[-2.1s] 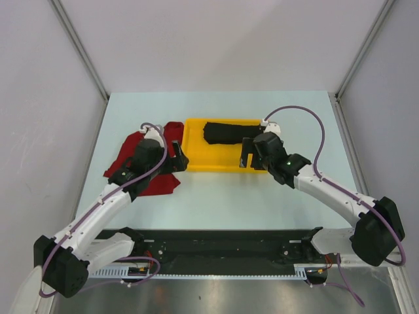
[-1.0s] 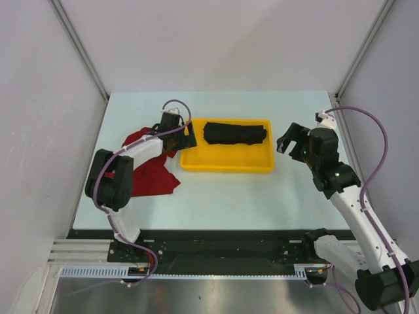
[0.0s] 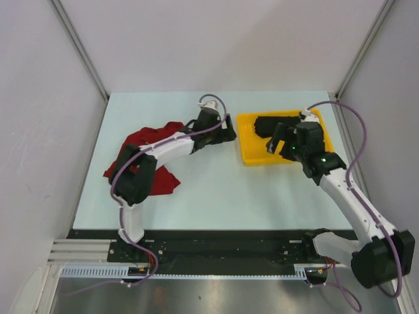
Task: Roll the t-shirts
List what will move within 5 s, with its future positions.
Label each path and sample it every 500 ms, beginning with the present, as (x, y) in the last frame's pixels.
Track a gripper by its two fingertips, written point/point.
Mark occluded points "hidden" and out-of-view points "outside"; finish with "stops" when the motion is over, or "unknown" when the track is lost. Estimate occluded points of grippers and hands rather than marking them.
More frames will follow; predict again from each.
yellow tray: (285, 137) (286, 137) (289, 136) (295, 136) (308, 133) (318, 132) stops
rolled black t-shirt: (284, 126) (286, 125) (288, 124) (293, 123) (306, 122) (316, 120) stops
red t-shirt: (147, 161) (147, 161) (147, 161) (147, 161) (147, 161) (147, 161) (147, 161) (147, 161) (147, 161) (162, 154) (184, 144)
robot's left gripper: (217, 139)/(235, 135) (181, 134)/(200, 126) (175, 137)/(195, 130) (176, 141)/(195, 135) (176, 143)/(195, 137) (175, 144)/(195, 138) (171, 147)/(190, 140) (153, 185)/(170, 173) (156, 187)/(170, 175) (163, 183)/(167, 179) (158, 168)/(158, 168)
robot's right gripper: (268, 145)/(288, 151) (231, 139)/(252, 137) (236, 141)/(255, 140) (250, 143)/(269, 144) (264, 140)/(283, 144) (271, 135)/(289, 140) (271, 125)/(290, 131) (196, 128)/(214, 129) (176, 135)/(190, 137) (186, 136)/(186, 136) (240, 107)/(240, 107)

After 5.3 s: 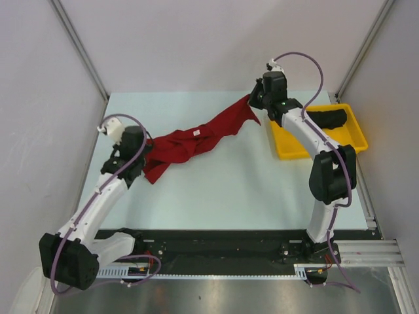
red t-shirt: (195, 139) (187, 106) (181, 120) (183, 90) (198, 121) (200, 136) stops
robot's left gripper: (138, 143)/(138, 143) (107, 90)/(107, 90) (95, 90)/(95, 90) (91, 55)/(91, 55) (112, 86)/(112, 86) (158, 141)/(168, 137) (163, 171)/(174, 165) (172, 157)/(173, 156) (156, 148)/(156, 148) (163, 166)/(173, 162) (172, 162)/(179, 158)
robot's right gripper: (248, 99)/(248, 99) (263, 52)/(263, 52) (262, 86)/(262, 86) (284, 45)/(284, 45) (280, 85)/(280, 85) (261, 121)/(261, 121) (259, 122)/(259, 122) (262, 120)/(262, 120) (266, 114)/(266, 114) (264, 116)/(264, 116) (264, 117)/(264, 117)

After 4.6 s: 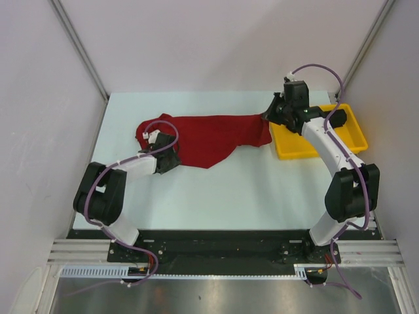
red t-shirt: (200, 137) (200, 137) (201, 136) (216, 130) (216, 133) (216, 133) (214, 133) (209, 134) (204, 150) (208, 161) (208, 161)
robot's left gripper: (168, 168)/(177, 163) (172, 161)/(178, 158) (167, 154)/(167, 154) (172, 118)/(175, 117) (172, 149)/(178, 147) (176, 142)/(182, 139) (179, 135)/(181, 134) (152, 126)/(152, 126) (125, 164)/(125, 164) (131, 172)/(131, 172) (132, 170)/(132, 170)
robot's right gripper: (264, 117)/(264, 117) (264, 117)/(264, 117) (265, 116)/(265, 116) (273, 98)/(273, 98) (273, 115)/(273, 115) (270, 116)/(270, 116) (270, 114)/(270, 114) (275, 109)/(275, 109) (273, 160)/(273, 160) (269, 188)/(284, 194) (266, 181)/(277, 186)

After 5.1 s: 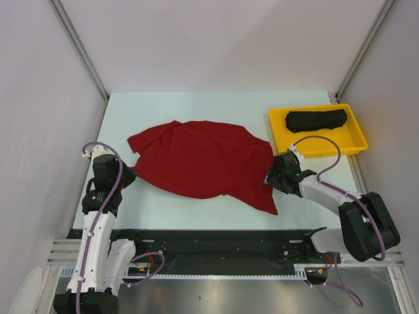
red t-shirt: (208, 161) (203, 153) (198, 143) (195, 136) (193, 131) (194, 130) (191, 135) stops
robot's left gripper: (132, 170)/(132, 170) (130, 163)/(130, 163) (71, 125)/(71, 125) (85, 80)/(85, 80) (72, 26)/(72, 26) (102, 115)/(102, 115) (123, 175)/(123, 175) stops
robot's right gripper: (266, 181)/(276, 186) (267, 171)/(267, 171) (306, 91)/(306, 91) (282, 59)/(282, 59) (270, 11)/(270, 11) (264, 91)/(264, 91) (255, 149)/(263, 152) (255, 158)/(267, 160) (237, 173)/(245, 172) (229, 171)/(235, 170) (228, 168)/(228, 168)

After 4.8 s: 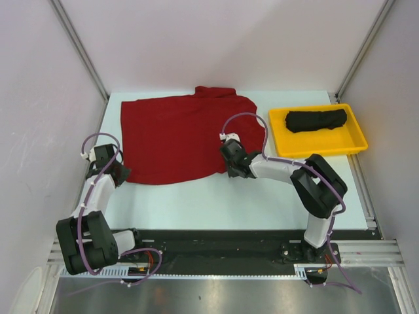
red t-shirt: (191, 136) (192, 140) (192, 140) (192, 140) (192, 140) (193, 141) (193, 142) (193, 142) (193, 142) (192, 142) (190, 145)
robot's left gripper: (124, 177)/(124, 177) (125, 176)/(125, 176) (125, 177)/(126, 176) (126, 178)/(127, 178) (126, 179)/(127, 178) (126, 186)/(127, 184) (120, 193)/(125, 185) (125, 199)/(128, 193) (125, 194)/(127, 190) (119, 188)/(119, 188) (103, 187)/(103, 187)
robot's right gripper: (233, 171)/(233, 171) (219, 177)/(220, 176) (246, 180)/(257, 181) (247, 191)/(258, 193) (245, 193)/(253, 193) (260, 184)/(260, 184) (269, 179)/(269, 179) (265, 180)/(265, 180) (265, 180)/(265, 180) (267, 177)/(267, 177) (260, 190)/(260, 190)

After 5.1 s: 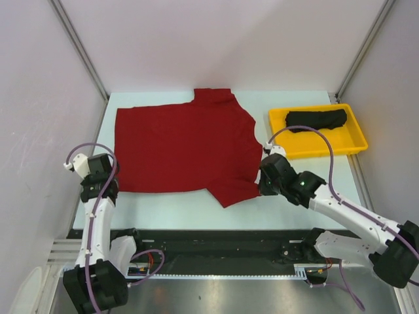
red t-shirt: (190, 147) (185, 141) (185, 136) (185, 134) stops
robot's left gripper: (103, 184)/(103, 184) (115, 171)/(115, 171) (116, 158)/(116, 158) (116, 158)/(116, 158) (115, 158)/(115, 158) (113, 158)/(113, 158) (113, 157)/(113, 157) (113, 151)/(120, 144) (117, 145)/(126, 135) (125, 153)/(133, 145) (127, 154)/(135, 146)
robot's right gripper: (259, 187)/(259, 187) (243, 148)/(243, 148) (236, 126)/(236, 126) (241, 119)/(241, 119) (247, 123)/(247, 123) (250, 125)/(250, 125) (246, 123)/(246, 123) (243, 118)/(247, 119) (242, 129)/(249, 131) (223, 146)/(232, 147) (221, 148)/(227, 150)

